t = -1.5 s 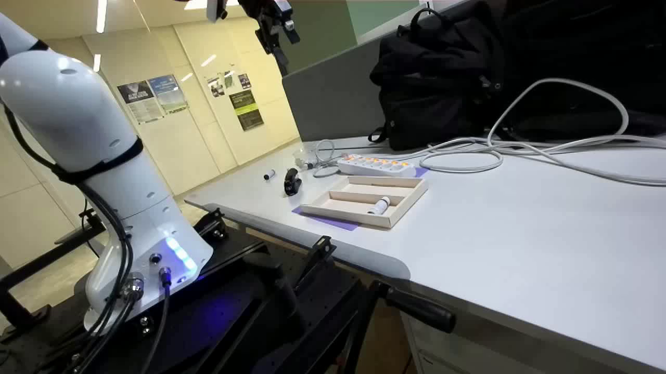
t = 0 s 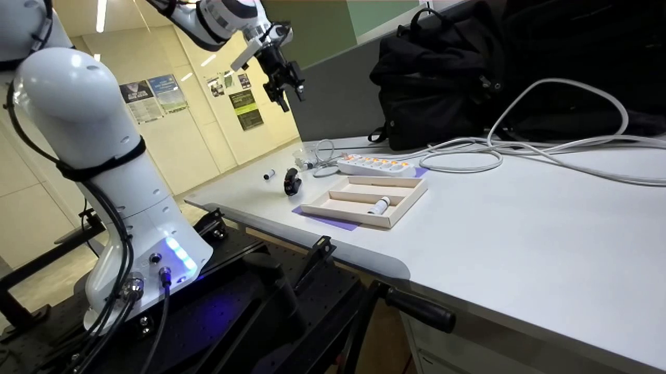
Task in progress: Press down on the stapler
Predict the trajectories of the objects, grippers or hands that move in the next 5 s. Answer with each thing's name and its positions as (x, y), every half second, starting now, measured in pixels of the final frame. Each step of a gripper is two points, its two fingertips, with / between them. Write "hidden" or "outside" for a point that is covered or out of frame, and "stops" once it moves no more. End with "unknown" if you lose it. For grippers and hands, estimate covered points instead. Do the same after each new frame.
black robot gripper: (286, 111)/(303, 101) (286, 147)/(293, 144) (291, 153)/(293, 152) (291, 153)/(294, 152) (292, 160)/(296, 160) (290, 164)/(293, 164) (288, 168)/(291, 168) (288, 172)/(292, 172) stops

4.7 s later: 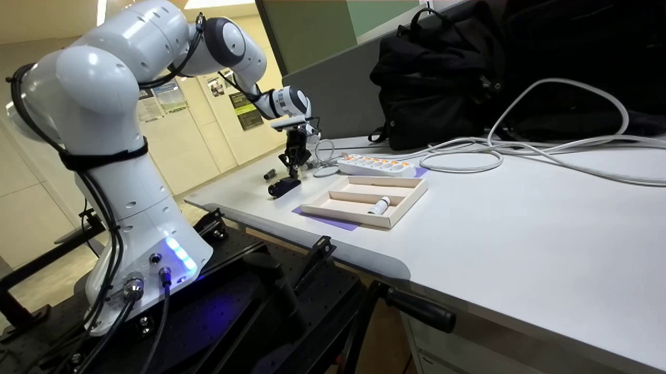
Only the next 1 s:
black robot gripper: (291, 178)/(295, 178) (283, 166)/(286, 166) (270, 146)/(273, 146)

